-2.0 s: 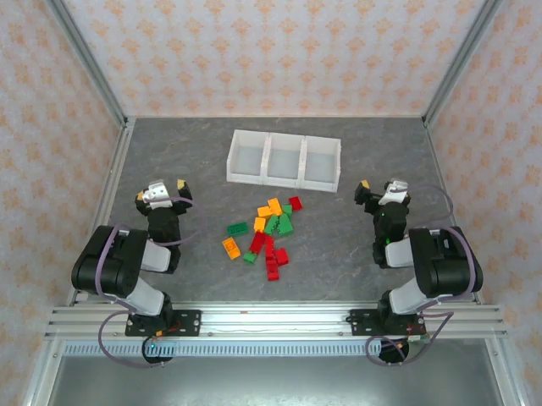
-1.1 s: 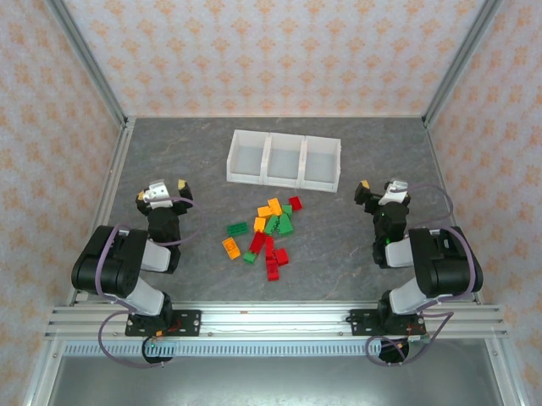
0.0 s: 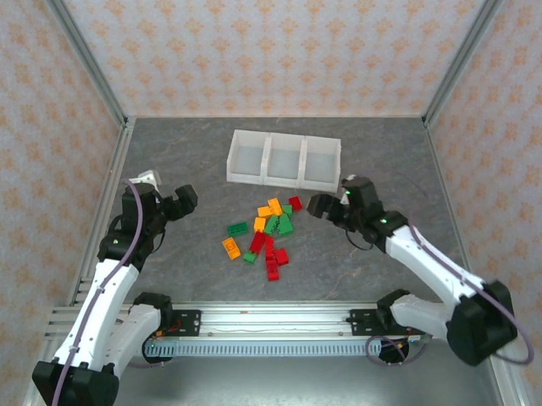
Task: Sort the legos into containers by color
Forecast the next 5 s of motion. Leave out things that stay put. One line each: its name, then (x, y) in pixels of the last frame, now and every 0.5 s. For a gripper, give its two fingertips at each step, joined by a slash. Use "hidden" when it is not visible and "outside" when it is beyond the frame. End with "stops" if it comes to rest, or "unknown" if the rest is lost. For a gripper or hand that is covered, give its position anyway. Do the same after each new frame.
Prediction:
small red brick: (295, 203) (295, 203) (295, 204) (297, 206) (300, 210) (303, 212) (301, 189) hidden (323, 175) stops
robot's left gripper: (160, 201)/(188, 190) (171, 208)/(199, 199) (174, 211)/(202, 202) (176, 212)/(204, 203) (178, 213)/(205, 204) (178, 213)/(206, 205) (180, 214)/(208, 206) (182, 210)/(210, 204) (183, 208)/(210, 203) (186, 206)/(213, 201) (191, 209)/(218, 205)
robot's right gripper: (312, 205)/(335, 214) (283, 189)/(306, 195) (286, 192)/(304, 196) (290, 197)/(307, 200) (298, 204)/(311, 206) (304, 207)/(312, 209) (304, 178)/(312, 180) (321, 157)/(329, 158) (320, 161)/(331, 162) (313, 150)/(335, 153) (293, 177)/(320, 183)

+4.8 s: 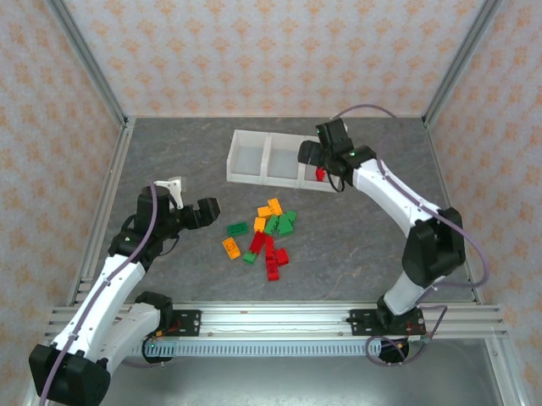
small red brick: (281, 256) (281, 256) (281, 256) (282, 257) (286, 253) (291, 248) (301, 226) (321, 159) hidden hidden hidden
robot's right gripper: (306, 153)/(332, 159) (275, 223)/(303, 222) (274, 250)/(294, 246) (276, 254)/(291, 251) (293, 253)/(307, 252) (296, 253)/(307, 252) (291, 224)/(299, 223) (318, 154)/(326, 154) (314, 155)/(325, 155) (305, 159)/(329, 160) (270, 224)/(302, 224)

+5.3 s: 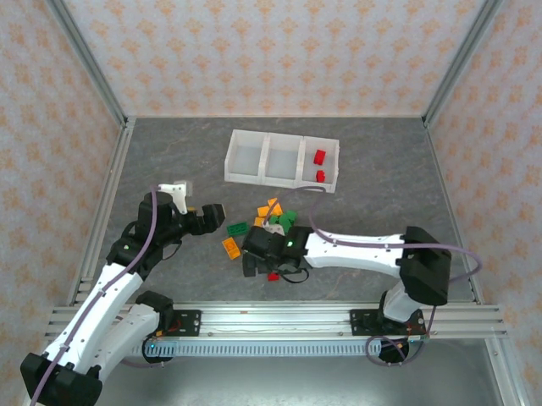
long red brick: (272, 270) hidden hidden hidden hidden hidden (304, 169) stops
robot's left gripper: (195, 210)/(221, 208) (193, 211)/(220, 209) (193, 211)/(220, 209) (193, 211)/(220, 209) (194, 211)/(221, 209) (194, 212)/(221, 210) (194, 214)/(221, 210) (221, 227)/(247, 230) (256, 231)/(278, 236) (257, 236)/(273, 239) (260, 240)/(275, 243)
robot's right gripper: (252, 266)/(283, 263) (256, 272)/(279, 270) (267, 273)/(284, 270) (266, 264)/(274, 262) (298, 188)/(307, 189) (312, 161)/(319, 161) (304, 156)/(325, 155) (316, 171)/(346, 175) (334, 196)/(364, 202) (337, 207)/(366, 213) (337, 207)/(366, 213)

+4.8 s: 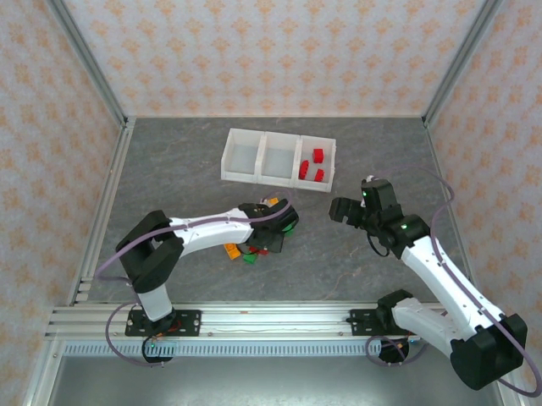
long red brick: (266, 244) (272, 246) (277, 248) (280, 243) (286, 231) (293, 220) hidden hidden hidden (318, 172) (318, 172)
robot's left gripper: (259, 239)/(275, 243) (273, 240)/(288, 244) (270, 238)/(288, 242) (270, 242)/(285, 246) (273, 243)/(283, 246) (276, 234)/(284, 236) (301, 169)/(310, 170) (304, 156)/(312, 157) (312, 152)/(321, 153) (302, 146)/(326, 146) (272, 143)/(304, 146)
robot's right gripper: (337, 207)/(366, 213) (337, 207)/(366, 213) (337, 208)/(366, 214) (337, 209)/(367, 215) (338, 209)/(367, 215) (342, 206)/(371, 213) (353, 200)/(383, 209) stops

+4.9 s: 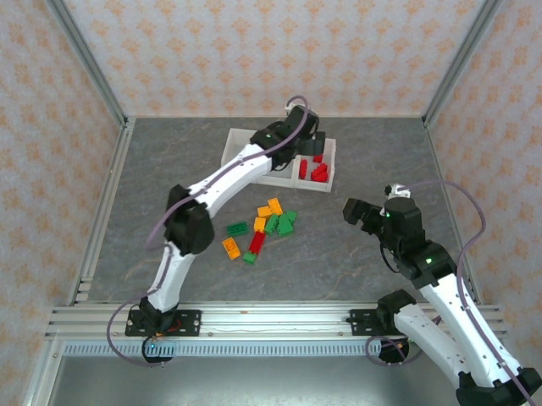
long red brick: (257, 243) (257, 243) hidden hidden hidden (255, 244) hidden hidden hidden (311, 160) (309, 160)
robot's left gripper: (284, 136)/(315, 139) (246, 210)/(276, 219) (235, 235)/(264, 244) (243, 239)/(267, 249) (248, 235)/(265, 241) (252, 240)/(260, 243) (261, 224)/(269, 226) (308, 166)/(315, 167) (314, 159)/(322, 159) (307, 143)/(328, 142) (299, 141)/(327, 141)
robot's right gripper: (352, 202)/(381, 211) (351, 203)/(380, 211) (350, 202)/(379, 211) (350, 202)/(379, 211) (351, 202)/(381, 211) (351, 202)/(381, 211) (352, 202)/(382, 210) (360, 199)/(389, 209) stops

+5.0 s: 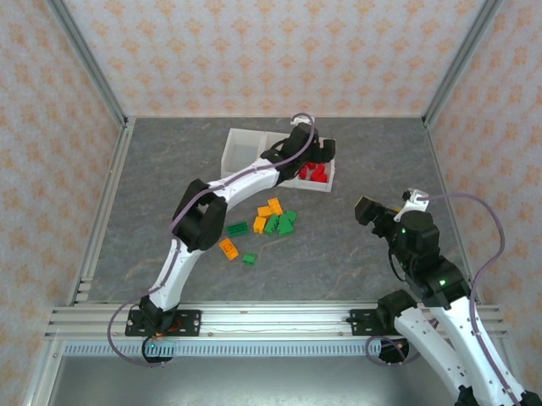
small green brick: (285, 228) (285, 228) (285, 228) (285, 228) hidden hidden hidden hidden hidden (288, 151) (288, 151)
robot's left gripper: (300, 143)/(328, 143) (256, 166)/(286, 167) (211, 194)/(243, 192) (187, 211)/(219, 209) (184, 215)/(216, 212) (185, 216)/(217, 214) (185, 216)/(216, 213) (187, 217)/(219, 215) (191, 218)/(223, 216) (193, 218)/(224, 217) (202, 222)/(233, 222)
robot's right gripper: (364, 198)/(393, 209) (354, 201)/(383, 211) (302, 220)/(330, 222) (277, 228)/(304, 223) (279, 234)/(301, 227) (284, 232)/(295, 229) (273, 194)/(284, 193) (269, 147)/(279, 147) (263, 147)/(274, 147) (258, 143)/(284, 144) (271, 123)/(301, 126)

